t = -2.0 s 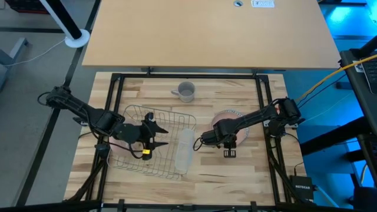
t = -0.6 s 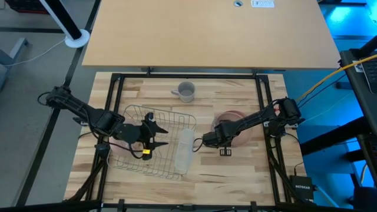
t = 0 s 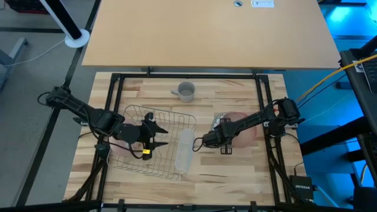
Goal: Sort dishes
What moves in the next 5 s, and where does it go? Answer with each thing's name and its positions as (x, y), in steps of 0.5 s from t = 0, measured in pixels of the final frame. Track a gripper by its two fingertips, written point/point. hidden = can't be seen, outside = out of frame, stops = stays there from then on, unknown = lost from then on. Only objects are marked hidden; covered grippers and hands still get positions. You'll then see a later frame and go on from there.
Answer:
robot's right gripper: (225, 138)/(225, 134) (227, 131)/(227, 128) (229, 131)/(229, 128) (222, 130)/(225, 128) (216, 123)/(219, 122) stops

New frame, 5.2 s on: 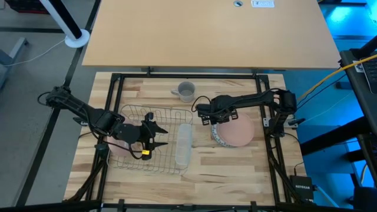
light pink plate: (237, 129) (238, 129) (236, 129) (235, 127) (234, 124) (234, 123) (230, 116) (221, 112) (205, 120) (197, 128) (196, 130)
robot's left gripper: (168, 133)/(168, 143) (168, 133)/(168, 143) (168, 133)/(168, 143) (167, 133)/(167, 143) (167, 133)/(167, 143) (166, 133)/(166, 143) (166, 133)/(166, 143) (168, 131)/(167, 141) (179, 122)/(177, 132) (187, 128)/(182, 137) (185, 134)/(183, 138)
robot's right gripper: (217, 121)/(221, 120) (220, 124)/(225, 123) (218, 125)/(223, 124) (217, 124)/(218, 124) (218, 128)/(218, 128) (220, 129)/(220, 129) (217, 123)/(217, 123) (213, 122)/(213, 122) (208, 135)/(208, 135) (203, 142)/(203, 142) (202, 142)/(202, 142)

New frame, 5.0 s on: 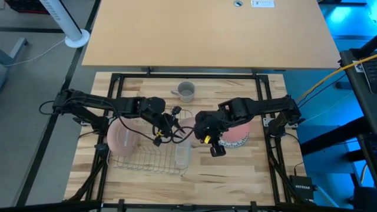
light pink plate: (196, 130) (195, 130) (204, 139) (205, 156) (206, 155) (206, 155) (206, 155) (208, 153) (207, 150) (205, 148) (203, 145)
robot's left gripper: (185, 134)/(183, 138) (185, 135)/(184, 137) (185, 135)/(184, 138) (186, 135)/(185, 137) (186, 135)/(184, 138) (185, 135)/(184, 138) (185, 135)/(184, 138) (185, 135)/(184, 138) (185, 137)/(184, 140) (182, 152)/(181, 154) (186, 149)/(181, 156)
robot's right gripper: (202, 142)/(202, 142) (198, 139)/(198, 139) (197, 138)/(197, 138) (212, 130)/(212, 130) (209, 158)/(209, 152) (212, 176)/(210, 168) (213, 172)/(212, 164) (214, 172)/(213, 166) (213, 171)/(213, 170) (214, 170)/(214, 170) (212, 164)/(212, 163)

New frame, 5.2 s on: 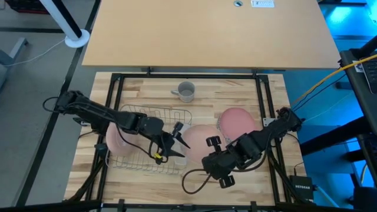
light pink plate: (203, 144) (199, 143) (197, 142) (194, 137) (171, 118) (151, 112) (140, 124) (132, 127) (128, 129) (130, 132) (132, 135)
robot's left gripper: (190, 149)/(185, 157) (191, 152)/(187, 159) (189, 154)/(188, 155) (188, 148)/(188, 149) (177, 126)/(177, 126) (148, 107)/(148, 107) (141, 116)/(141, 116) (131, 116)/(132, 116) (131, 118)/(132, 118) (133, 121)/(134, 121) (137, 124)/(137, 124)
robot's right gripper: (209, 164)/(209, 163) (208, 161)/(207, 161) (207, 159)/(206, 158) (201, 154)/(200, 147) (199, 129)/(199, 120) (211, 99)/(213, 91) (213, 89)/(214, 81) (214, 81)/(216, 73) (209, 88)/(210, 81) stops

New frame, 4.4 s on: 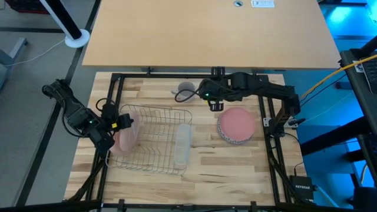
robot's left gripper: (133, 120)/(133, 120) (136, 123)/(136, 123) (137, 126)/(138, 126) (133, 124)/(135, 125) (129, 123)/(133, 126) (128, 122)/(132, 125) (128, 124)/(133, 126) (124, 120)/(129, 123) (122, 117)/(127, 119) (120, 113)/(126, 115) (123, 115)/(129, 117)

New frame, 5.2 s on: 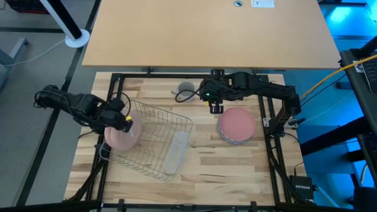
robot's left gripper: (122, 119)/(127, 122) (122, 119)/(128, 122) (122, 121)/(128, 126) (118, 127)/(125, 131) (125, 119)/(132, 123) (125, 118)/(131, 123) (122, 114)/(128, 119) (129, 108)/(136, 111) (182, 111)/(183, 120) (210, 127)/(208, 136) (205, 127)/(202, 136)
robot's right gripper: (209, 93)/(210, 86) (209, 93)/(209, 86) (207, 98)/(207, 90) (207, 98)/(207, 90) (207, 98)/(207, 91) (207, 99)/(207, 91) (207, 99)/(207, 91) (207, 99)/(207, 91) (214, 108)/(214, 101) (219, 118)/(219, 111) (232, 141)/(232, 134)

